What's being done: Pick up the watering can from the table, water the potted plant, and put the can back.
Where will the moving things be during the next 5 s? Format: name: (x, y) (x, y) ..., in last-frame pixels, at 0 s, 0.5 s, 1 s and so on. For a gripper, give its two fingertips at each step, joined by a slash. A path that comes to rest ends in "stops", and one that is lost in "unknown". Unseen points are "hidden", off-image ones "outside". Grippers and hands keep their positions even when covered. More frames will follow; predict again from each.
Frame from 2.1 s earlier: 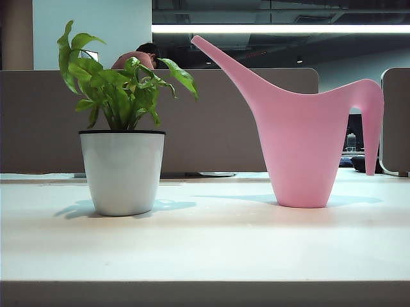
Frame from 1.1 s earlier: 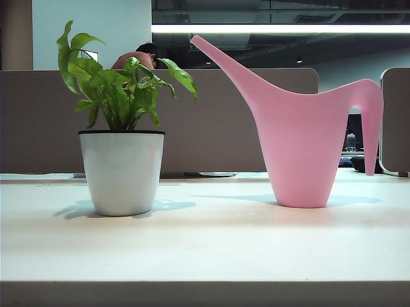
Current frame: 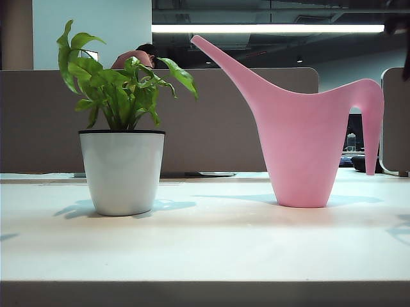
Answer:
pink watering can: (300, 129) (300, 129) (300, 129) (300, 129) (300, 129) (301, 129) (304, 124) (304, 103) (303, 58) (300, 71) (301, 60)
robot's right gripper: (409, 76)/outside (385, 102)/outside (387, 117)/outside (373, 125)/outside (362, 131)/(401, 132) (369, 130)/(386, 130) (370, 126)/(385, 126) (372, 90)/(387, 89) (371, 33)/(386, 28) (343, 27)/(356, 18) (344, 2)/outside

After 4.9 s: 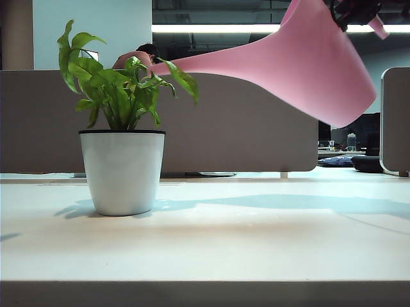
pink watering can: (301, 61) (301, 58) (301, 55) (301, 50) (300, 43) (295, 31) (293, 27) (289, 31) (279, 38) (290, 49) (289, 77)
robot's right gripper: (344, 4)/outside (337, 3)/outside outside outside outside outside outside outside outside (344, 11)/(358, 4) (353, 59)/(368, 58)

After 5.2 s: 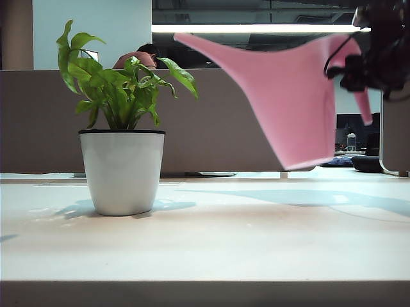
pink watering can: (286, 91) (285, 119) (286, 127) stops
robot's left gripper: outside outside outside outside outside outside (32, 35)/(32, 35) (10, 53)/(10, 53) outside outside outside
robot's right gripper: (350, 81)/(364, 81) (346, 124)/(359, 125) (348, 133)/(362, 134) (346, 144)/(369, 144) (353, 120)/(379, 121) outside outside outside outside outside outside

